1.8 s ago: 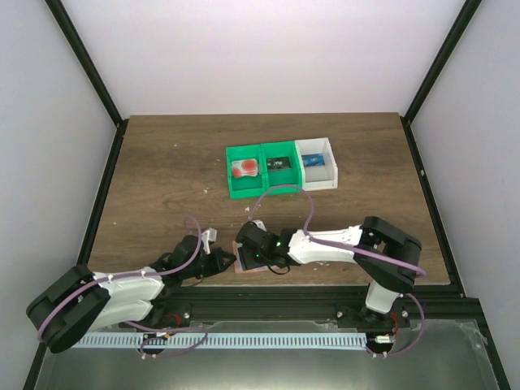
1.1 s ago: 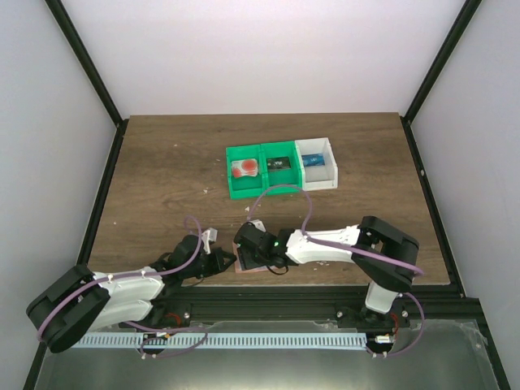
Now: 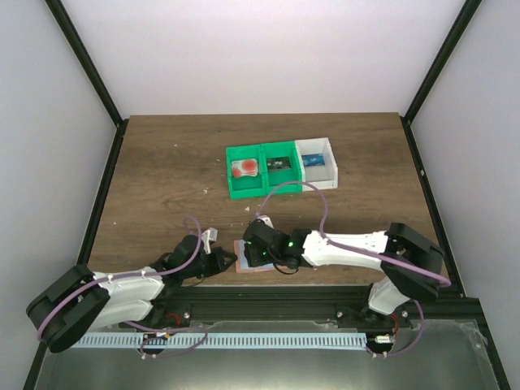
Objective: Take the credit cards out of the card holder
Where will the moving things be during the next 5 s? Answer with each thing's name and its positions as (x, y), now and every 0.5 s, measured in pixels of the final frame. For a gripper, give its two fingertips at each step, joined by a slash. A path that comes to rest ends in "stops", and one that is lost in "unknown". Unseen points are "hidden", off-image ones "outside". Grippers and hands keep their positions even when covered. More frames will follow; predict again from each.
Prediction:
robot's right gripper: (247, 243)/(263, 241) (243, 249)/(262, 246) (242, 249)/(262, 246) (250, 246)/(268, 243) (269, 243)/(286, 241) (266, 235)/(282, 234) (248, 246)/(266, 243) (243, 250)/(263, 246) (244, 249)/(262, 246) (256, 245)/(269, 243) (275, 241)/(289, 240)

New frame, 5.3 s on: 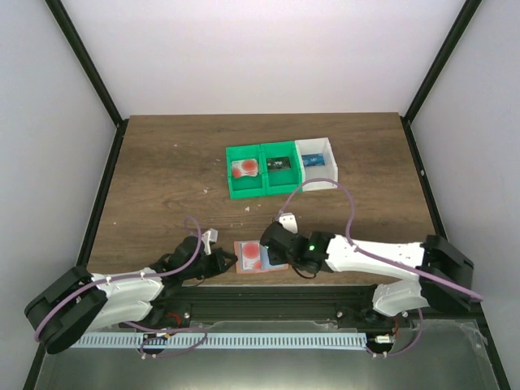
robot's right gripper: (272, 237)/(285, 236) (255, 242)/(261, 241) (261, 246)/(265, 246) stops

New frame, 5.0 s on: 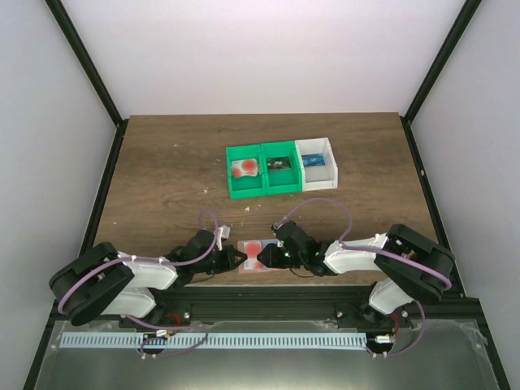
white card with red circles: (253, 255) (252, 255) (251, 256) (253, 256) (254, 255) (255, 255) (257, 256) (258, 257) (263, 256) (271, 250) (274, 244)
robot's left gripper: (248, 255)/(248, 255) (247, 255)/(247, 255) (244, 253)/(244, 253) (245, 255)/(245, 255) (245, 254)/(245, 254) (244, 254)/(244, 254) (244, 254)/(244, 254) (244, 254)/(244, 254) (244, 254)/(244, 254) (242, 253)/(247, 251) (248, 242)/(257, 239)
robot's right gripper: (261, 248)/(265, 248) (261, 249)/(264, 249) (261, 249)/(264, 249) (261, 249)/(264, 249) (264, 249)/(264, 249) (267, 249)/(267, 249) (267, 249)/(267, 249) (269, 250)/(269, 250) (273, 248)/(273, 248) (282, 244)/(282, 244) (285, 236)/(285, 236)

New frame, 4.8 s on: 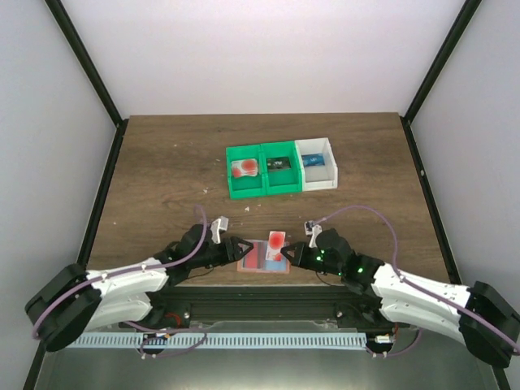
white card with red circles: (275, 245) (271, 241) (267, 237) (265, 245) (266, 258) (266, 265) (263, 244) (260, 223) (252, 190) (244, 167) (242, 166)
robot's left gripper: (244, 247)/(254, 243) (256, 241)/(260, 238) (259, 240)/(259, 240) (258, 250)/(258, 250) (254, 267)/(254, 267) (256, 269)/(256, 269) (255, 258)/(257, 264) (214, 214)/(235, 219) (197, 207)/(222, 213) (193, 208)/(219, 215) (192, 208)/(217, 215)
robot's right gripper: (286, 240)/(286, 240) (280, 231)/(280, 231) (277, 229)/(277, 229) (292, 217)/(297, 217) (288, 240)/(294, 237) (278, 246)/(283, 244) (279, 245)/(279, 245) (277, 213)/(277, 213) (269, 173)/(269, 173) (256, 158)/(256, 158) (249, 157)/(249, 157)

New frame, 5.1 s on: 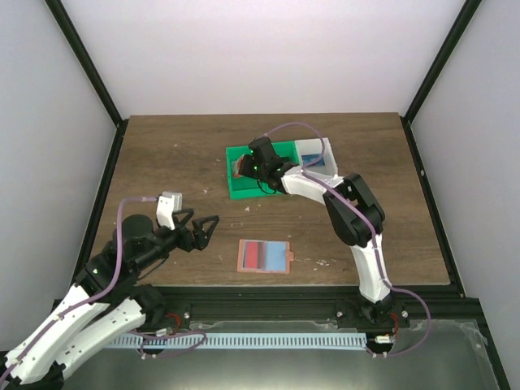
white card with red circles: (243, 167) (245, 167) (245, 175) (245, 175) (245, 176) (245, 176) hidden (245, 177) hidden hidden hidden
robot's right gripper: (249, 156)/(249, 156) (250, 154)/(255, 156) (249, 151)/(259, 154) (254, 143)/(263, 145) (248, 163)/(251, 163) (245, 176)/(245, 176) (245, 176)/(245, 176) (248, 168)/(248, 168) (245, 164)/(245, 164) (249, 175)/(249, 175) (250, 176)/(250, 176)

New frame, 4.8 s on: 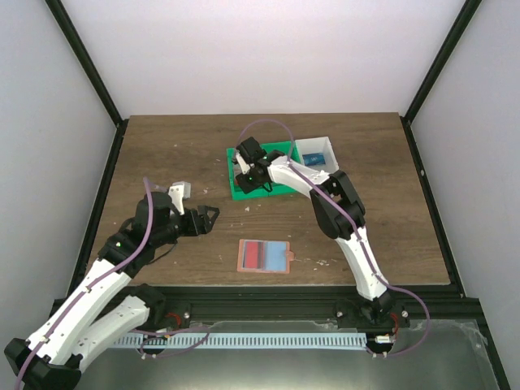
robot's left gripper: (196, 209)/(218, 209) (196, 210)/(218, 209) (196, 210)/(218, 209) (196, 210)/(218, 209) (210, 215)/(223, 214) (233, 238)/(242, 236) (219, 171)/(233, 164) (221, 133)/(238, 126) (228, 137)/(243, 132) (227, 156)/(241, 150) (221, 152)/(235, 146)
robot's right gripper: (250, 177)/(250, 177) (250, 173)/(250, 173) (249, 171)/(249, 171) (252, 168)/(252, 168) (254, 163)/(257, 162) (263, 212)/(271, 211) (274, 211)/(286, 212) (273, 202)/(285, 204) (281, 200)/(293, 202) (277, 197)/(284, 198) (261, 182)/(265, 182)

